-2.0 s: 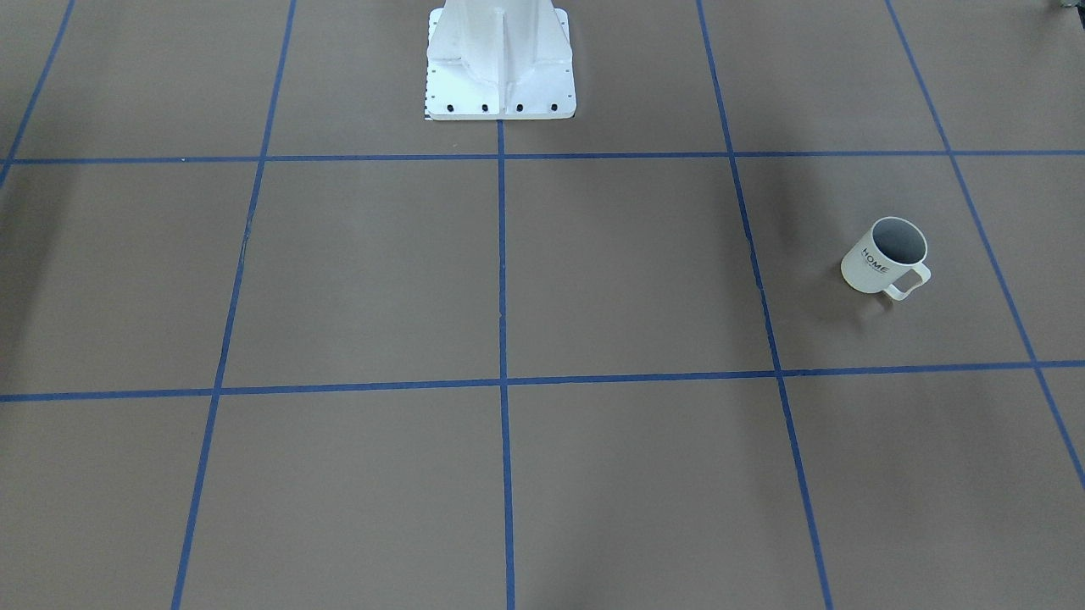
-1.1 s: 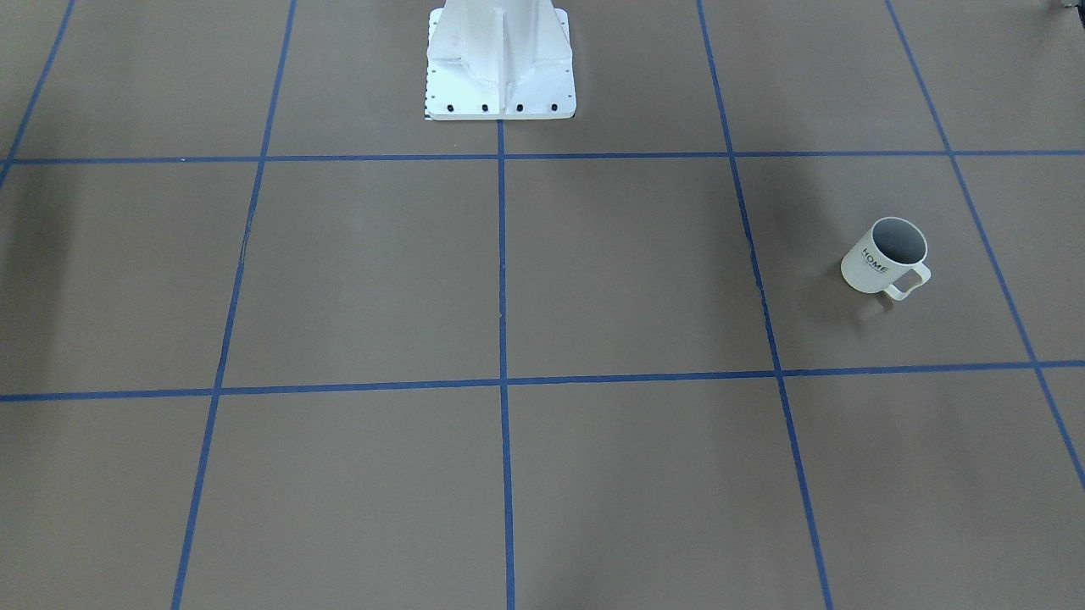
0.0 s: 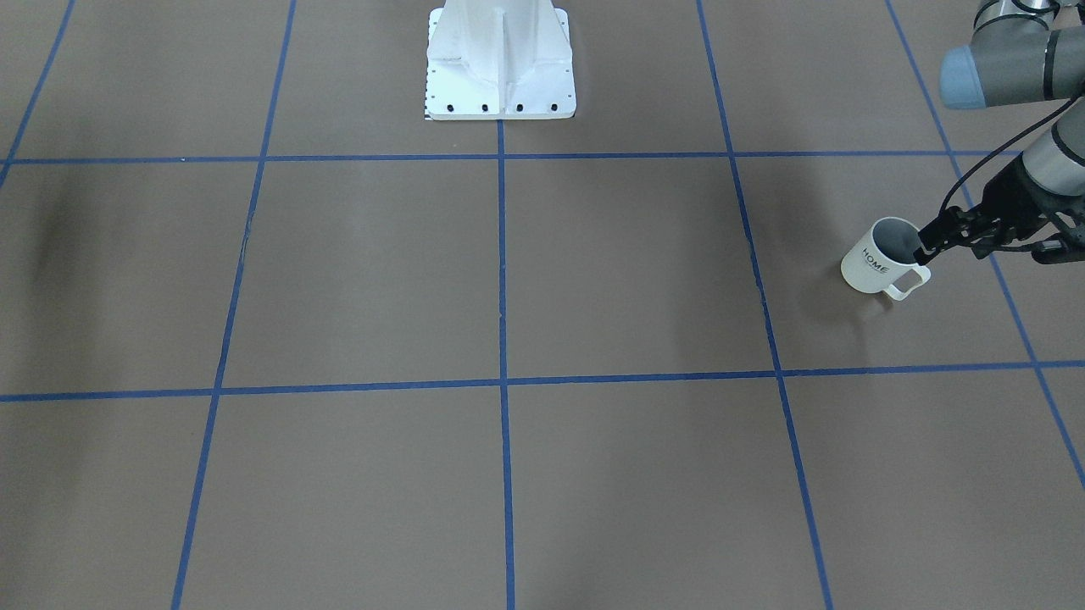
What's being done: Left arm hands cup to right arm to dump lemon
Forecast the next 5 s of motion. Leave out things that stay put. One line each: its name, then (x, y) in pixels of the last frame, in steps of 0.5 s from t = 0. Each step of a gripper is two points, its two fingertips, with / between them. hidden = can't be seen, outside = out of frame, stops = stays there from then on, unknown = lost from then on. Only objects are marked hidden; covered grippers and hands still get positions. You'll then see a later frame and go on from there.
white HOME mug: (885, 258) (885, 258) (884, 258) (871, 266) (858, 275) (829, 287) (759, 310) (688, 334) (622, 349) (576, 329) (546, 312)
yellow-green lemon: hidden hidden hidden hidden hidden hidden hidden hidden (614, 350) (569, 331) (540, 314)
robot's left gripper: (971, 257)/(916, 262) (955, 245)/(902, 250) (936, 243)/(887, 248) (906, 249)/(902, 250) (894, 238)/(892, 238) (855, 310)/(853, 311) (776, 359)/(774, 360) (703, 343)/(701, 344) (657, 331)/(655, 332) (610, 313)/(608, 313) (585, 300)/(583, 301)
robot's right gripper: outside outside outside outside outside (92, 351)/(0, 394) (264, 358)/(176, 405) (413, 304)/(345, 352) (479, 262)/(421, 308) (508, 248)/(453, 289) (516, 247)/(462, 286)

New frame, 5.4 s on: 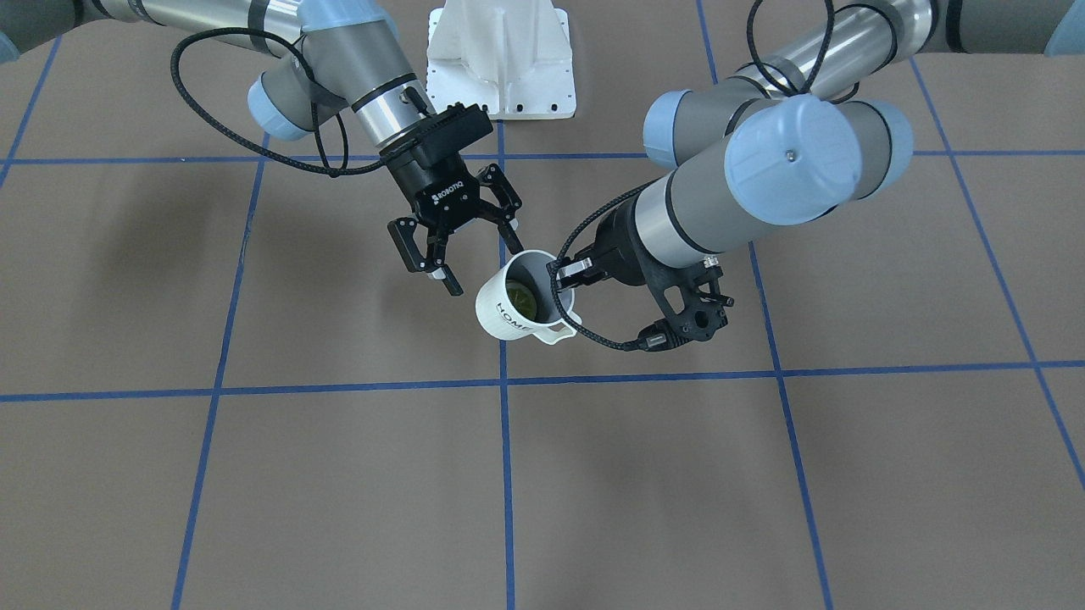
white HOME mug: (524, 298) (512, 283) (504, 272) (497, 262) (485, 267) (472, 273) (395, 302) (208, 337) (19, 313) hidden hidden
yellow-green lemon: (519, 300) (507, 285) (499, 275) (492, 265) (480, 271) (467, 277) (397, 308) (293, 351) hidden hidden hidden
robot's left gripper: (560, 284)/(557, 284) (544, 266)/(542, 266) (538, 253)/(536, 254) (531, 244)/(529, 244) (534, 231)/(516, 233) (569, 226)/(503, 233) (605, 264)/(542, 277) (625, 294)/(562, 311) (646, 318)/(583, 333) (660, 328)/(598, 341) (671, 331)/(609, 343)
robot's right gripper: (519, 252)/(464, 291) (519, 254)/(464, 293) (518, 257)/(463, 295) (518, 258)/(465, 296) (522, 256)/(470, 292) (514, 262)/(460, 298) (407, 324)/(339, 352) (195, 342)/(123, 366) outside outside outside

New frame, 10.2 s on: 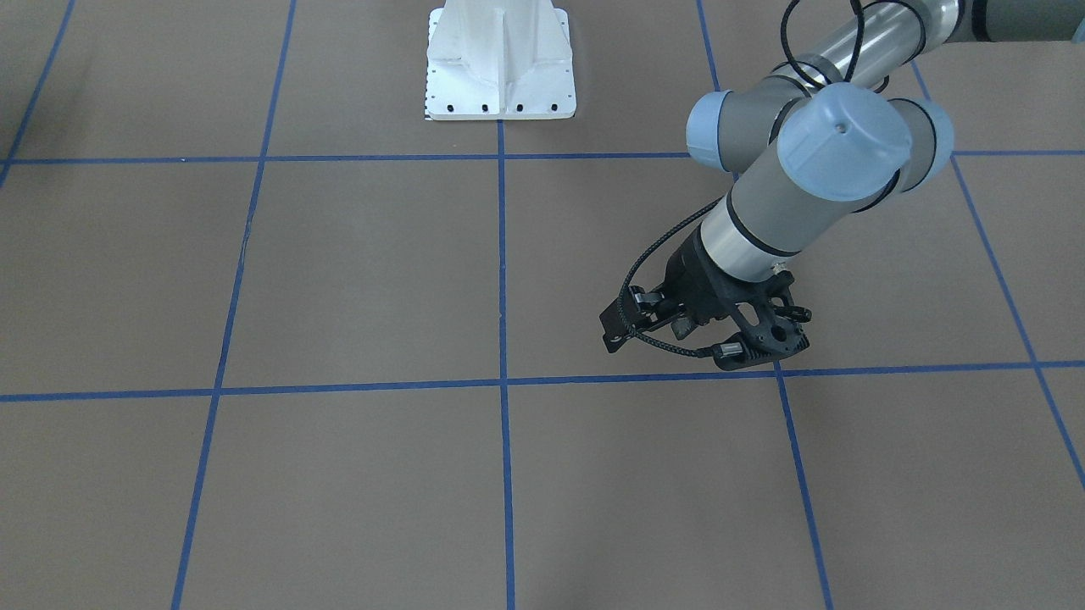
robot's left gripper: (672, 335)/(609, 345) (674, 337)/(613, 346) (681, 341)/(620, 349) (694, 347)/(632, 356) (699, 351)/(637, 360) (697, 354)/(635, 364) (664, 347)/(598, 356) (590, 315)/(524, 321) (559, 303)/(495, 306) (537, 306)/(478, 310) (518, 304)/(474, 307)
robot's right gripper: outside outside outside outside (274, 440)/(197, 455) (406, 375)/(334, 385) (465, 335)/(398, 342) (479, 329)/(413, 335) stops

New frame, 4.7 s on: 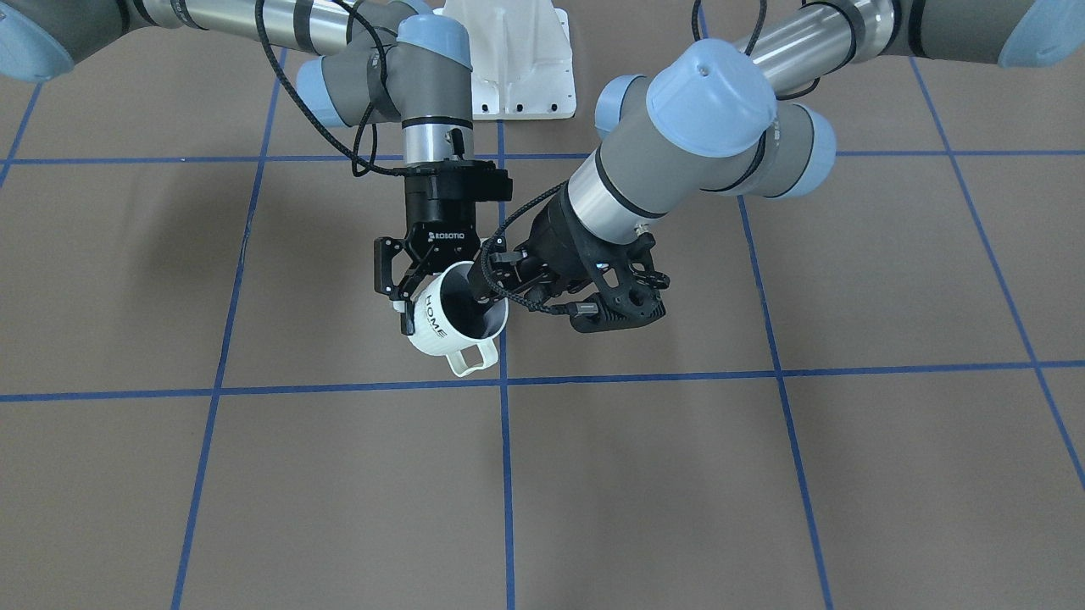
white HOME mug: (456, 317) (458, 316) (459, 315) (482, 339) (524, 382) (565, 424) (686, 453) (808, 477) (894, 375) (899, 326) (897, 282)
robot's left gripper: (528, 305)/(475, 308) (509, 305)/(479, 307) (502, 308)/(488, 309) (495, 310)/(492, 311) (506, 325)/(503, 325) (598, 400)/(595, 401) (722, 458)/(720, 459) (839, 459)/(837, 460) (928, 368)/(925, 368) (984, 272)/(981, 273) (946, 255)/(943, 255)
robot's right gripper: (480, 327)/(414, 334) (481, 326)/(415, 333) (482, 325)/(416, 332) (481, 323)/(410, 331) (482, 321)/(411, 328) (484, 318)/(413, 327) (464, 337)/(386, 353) (355, 379)/(267, 412) (164, 345)/(70, 376) (92, 268)/outside (46, 230)/outside

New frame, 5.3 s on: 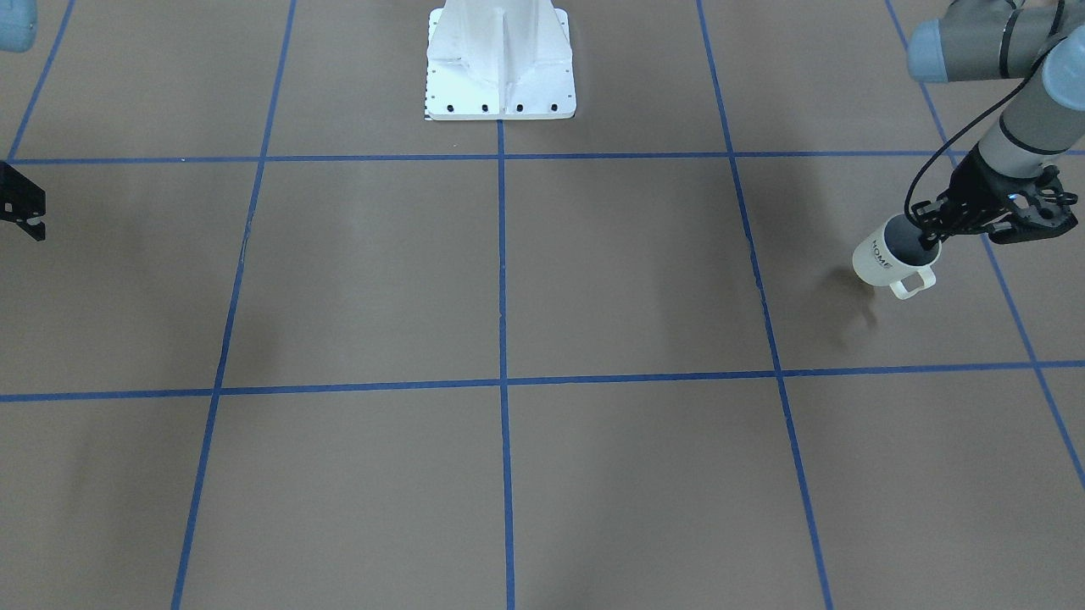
robot's left gripper: (924, 247)/(922, 247) (913, 242)/(904, 243) (935, 236)/(886, 239) (1039, 253)/(966, 246) outside outside outside outside stops
robot's right gripper: (44, 234)/outside (52, 235)/outside (47, 235)/outside outside outside outside outside outside outside outside outside

